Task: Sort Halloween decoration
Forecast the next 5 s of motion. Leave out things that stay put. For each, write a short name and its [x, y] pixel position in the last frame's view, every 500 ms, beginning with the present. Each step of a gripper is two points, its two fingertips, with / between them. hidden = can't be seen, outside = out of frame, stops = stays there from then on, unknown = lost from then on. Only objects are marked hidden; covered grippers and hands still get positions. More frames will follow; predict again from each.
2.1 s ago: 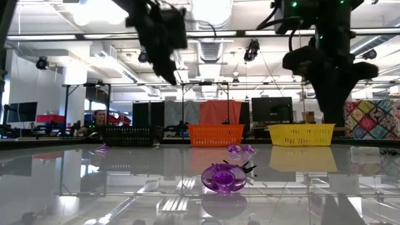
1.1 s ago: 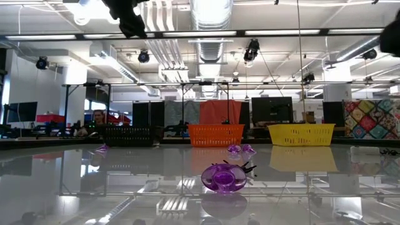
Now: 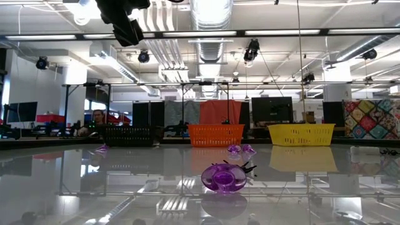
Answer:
robot's left gripper: [135, 43]/[131, 35] [137, 43]/[133, 35] [137, 43]/[133, 35] [136, 48]/[133, 42] [132, 46]/[128, 41] [130, 47]/[125, 41] [128, 47]/[123, 42] [128, 47]/[124, 41] [128, 47]/[124, 41] [128, 49]/[124, 44] [127, 52]/[124, 49]

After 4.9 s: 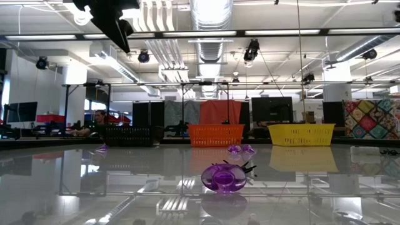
robot's left gripper: [127, 52]/[124, 49] [128, 56]/[126, 53] [125, 61]/[124, 59] [126, 62]/[126, 60] [126, 62]/[127, 60] [126, 62]/[126, 60] [125, 62]/[126, 60] [124, 63]/[125, 60] [122, 64]/[122, 61] [112, 74]/[113, 72] [97, 87]/[97, 83]
robot's right gripper: outside [322, 104]/[323, 104] [231, 104]/[231, 104] [196, 87]/[197, 87] [179, 86]/[179, 86] [158, 101]/[158, 101] [150, 114]/[150, 114] [148, 119]/[149, 120] [154, 115]/[158, 119] [205, 114]/[208, 116] [213, 109]/[214, 113]

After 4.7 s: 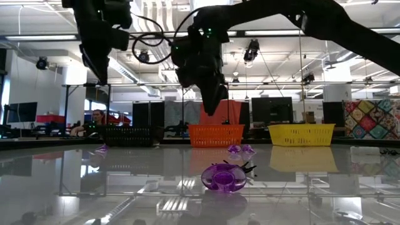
robot's left gripper: [104, 83]/[105, 79] [92, 85]/[91, 80] [72, 67]/[66, 59] [10, 83]/outside outside outside outside outside outside outside [82, 78]/[82, 78]
robot's right gripper: [210, 112]/[212, 115] [213, 109]/[214, 112] [212, 106]/[216, 109] [218, 101]/[224, 104] [223, 98]/[230, 101] [231, 94]/[238, 98] [233, 94]/[239, 97] [242, 90]/[247, 94] [235, 89]/[242, 91] [221, 42]/[231, 46] outside

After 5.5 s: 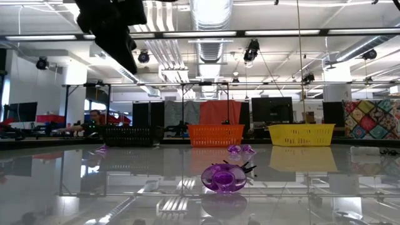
white plastic vampire teeth: [136, 73] [154, 88] [176, 102] [194, 104] [202, 112] [204, 119] hidden hidden hidden hidden hidden
robot's left gripper: [135, 73]/[135, 73] [153, 87]/[153, 87] [174, 102]/[174, 102] [196, 107]/[196, 107] [199, 114]/[199, 114] [200, 120]/[200, 118] [185, 107]/[184, 103] [162, 52]/[160, 48] [139, 33]/[136, 28] [132, 36]/[129, 31] [128, 45]/[124, 39]
robot's right gripper: outside outside [229, 10]/[236, 9] [235, 12]/[241, 11] [238, 9]/[243, 8] [238, 9]/[244, 8] [234, 12]/[240, 12] [243, 35]/[249, 36] [272, 77]/[277, 75] [245, 102]/[252, 103] [249, 124]/[255, 125]

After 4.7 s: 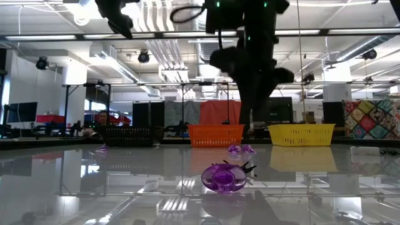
purple plastic ring: [249, 149] [249, 149] [249, 149] [249, 149] [251, 149] [253, 145] [262, 127] [281, 101] hidden hidden hidden
robot's left gripper: [130, 38]/[127, 33] [127, 47]/[123, 41] [127, 47]/[124, 41] [127, 48]/[123, 43] [124, 54]/[120, 49] [125, 54]/[121, 49] [125, 54]/[121, 49] [125, 54]/[121, 49] [122, 55]/[120, 49] [122, 55]/[120, 49] [116, 55]/[114, 49]
robot's right gripper: [248, 113]/[255, 114] [245, 130]/[252, 131] [244, 132]/[252, 134] [243, 150]/[252, 151] [246, 151]/[255, 152] [251, 152]/[251, 152] [261, 125]/[261, 125] [280, 103]/[280, 103] [290, 117]/[290, 117] [293, 128]/[293, 128] [292, 127]/[296, 125]

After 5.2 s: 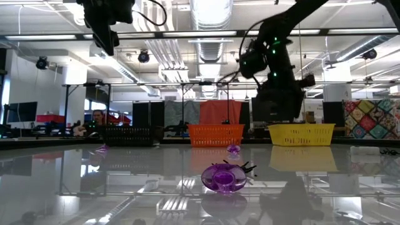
robot's left gripper: [111, 55]/[108, 48] [92, 60]/[89, 54] [95, 66]/[93, 60] [96, 67]/[93, 61] [96, 67]/[93, 61] [100, 66]/[98, 60] stops
robot's right gripper: [294, 120]/[297, 118] [282, 88]/[287, 87] [302, 80]/[307, 80] [355, 114]/[357, 114] [367, 143]/[367, 142] [373, 155]/[374, 154] [367, 149]/[367, 149] [343, 127]/[343, 127] [367, 129]/[367, 129] [364, 132]/[364, 131] [354, 137]/[358, 137]

